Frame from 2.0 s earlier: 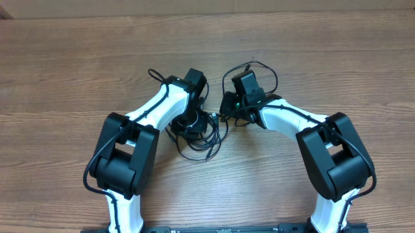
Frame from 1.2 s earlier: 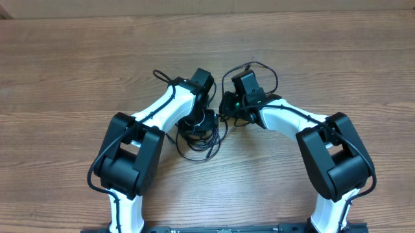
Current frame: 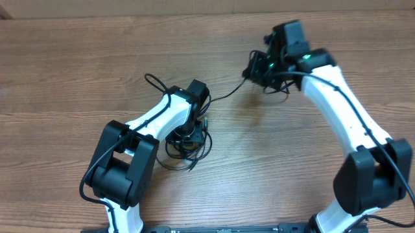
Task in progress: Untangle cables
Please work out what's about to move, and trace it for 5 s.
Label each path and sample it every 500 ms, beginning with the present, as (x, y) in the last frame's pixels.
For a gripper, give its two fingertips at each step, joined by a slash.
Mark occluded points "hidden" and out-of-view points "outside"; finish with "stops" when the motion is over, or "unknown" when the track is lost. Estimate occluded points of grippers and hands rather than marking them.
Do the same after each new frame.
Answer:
short black USB cable: (222, 102) (250, 72) (295, 85) (340, 97) (376, 105) stops
robot's left gripper: (184, 145)/(184, 145) (184, 145)/(185, 145) (184, 144)/(185, 144) (184, 144)/(187, 144) (179, 141)/(194, 142) (173, 140)/(202, 141) stops
robot's right gripper: (245, 75)/(245, 75) (275, 41)/(275, 41) (317, 55)/(317, 55) (408, 69)/(408, 69) (400, 58)/outside stops

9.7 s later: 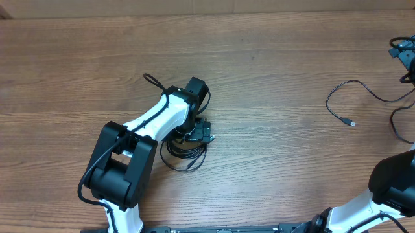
long black USB cable: (184, 142) (184, 142) (184, 142) (184, 142) (184, 138) (184, 133) stops
robot's left gripper: (173, 140)/(202, 140) (173, 140)/(202, 140) (173, 140)/(202, 140) (173, 140)/(202, 140) (173, 140)/(202, 140) (186, 133)/(190, 133) (181, 102)/(181, 102) (165, 128)/(169, 128) (162, 123)/(179, 120) (163, 117)/(177, 113) (167, 111)/(181, 105)
robot's right gripper: (398, 58)/outside (398, 58)/outside (398, 58)/outside (398, 58)/outside (398, 58)/outside (398, 58)/outside (398, 58)/outside (353, 63)/(369, 88) (267, 77)/(291, 90) (240, 93)/(254, 97) (225, 114)/(242, 116)

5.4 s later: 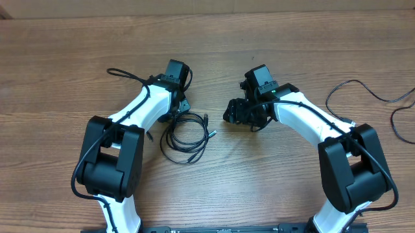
long black USB cable: (184, 133) (184, 135) (187, 123) (189, 124) (192, 125) (193, 125) (192, 125) (191, 126) (191, 126) (198, 126) (202, 120)
black cable with silver plug: (187, 141) (186, 144) (189, 140) (192, 141) (194, 143) (195, 143) (195, 143) (196, 143) stops
robot's left gripper: (167, 114)/(177, 109) (175, 115)/(175, 115) (194, 92)/(194, 92) (203, 90)/(203, 90) (200, 95)/(201, 95) (199, 95)/(199, 95) (191, 93)/(191, 93) (191, 94)/(191, 93) (184, 94)/(184, 94) (177, 97)/(179, 95) (154, 117)/(170, 105)
robot's right gripper: (225, 118)/(242, 121) (224, 118)/(243, 121) (216, 121)/(235, 125) (206, 129)/(218, 129) (195, 141)/(204, 135) (187, 154)/(193, 147) (190, 149)/(199, 141) (193, 144)/(203, 137) (193, 143)/(203, 136) (199, 141)/(199, 141) (190, 113)/(190, 113)

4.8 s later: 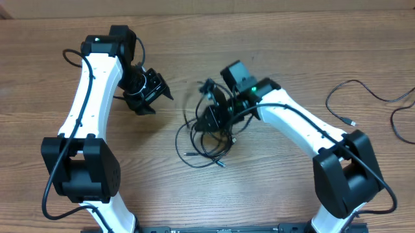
long black USB cable: (206, 126) (196, 112) (207, 111) (212, 110) (210, 113) (208, 112) (211, 113) (221, 123) (232, 128) (241, 131) (241, 131)
black cable with silver plug: (201, 144) (195, 138) (201, 132) (204, 129) (202, 133) (184, 141) (168, 147) (171, 147) (178, 146) (183, 145) (183, 145)
robot's left gripper: (156, 112)/(171, 99) (159, 130)/(176, 121) (176, 136)/(193, 129) (189, 135)/(205, 125) (203, 144)/(209, 139) (167, 154)/(167, 154) (156, 153)/(156, 153) (163, 148)/(163, 148) (178, 148)/(178, 148) stops
robot's right gripper: (196, 128)/(196, 128) (186, 87)/(186, 87) (207, 66)/(207, 66) (206, 66)/(206, 66) (206, 67)/(206, 67) (232, 54)/(232, 54) (279, 66)/(279, 66) (277, 84)/(288, 90) (242, 101)/(262, 104) (223, 138)/(235, 129) (228, 142)/(236, 135)

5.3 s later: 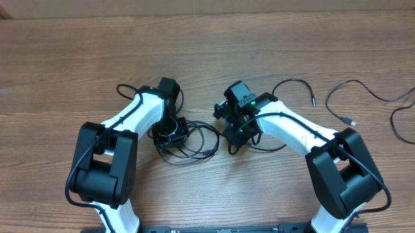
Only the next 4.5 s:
long black USB cable: (241, 131) (241, 130) (238, 127) (229, 121) (239, 132) (247, 136) (253, 137) stops
black cable with silver plug: (184, 145) (184, 145) (185, 144) (183, 142) (183, 142) (187, 142) (193, 142) stops
robot's left gripper: (181, 147)/(181, 147) (183, 148)/(183, 148) (183, 149)/(183, 149) (179, 150)/(183, 149) (175, 151)/(183, 148) (173, 151)/(186, 147) (184, 135)/(202, 130) (178, 132)/(196, 125) (182, 135)/(200, 126) (183, 130)/(198, 121)
robot's right gripper: (230, 141)/(234, 137) (233, 142)/(233, 142) (223, 112)/(223, 112) (233, 94)/(233, 94) (256, 77)/(256, 77) (261, 78)/(264, 78) (234, 125)/(246, 118) (237, 139)/(249, 130) (239, 139)/(251, 131) (240, 142)/(252, 134)

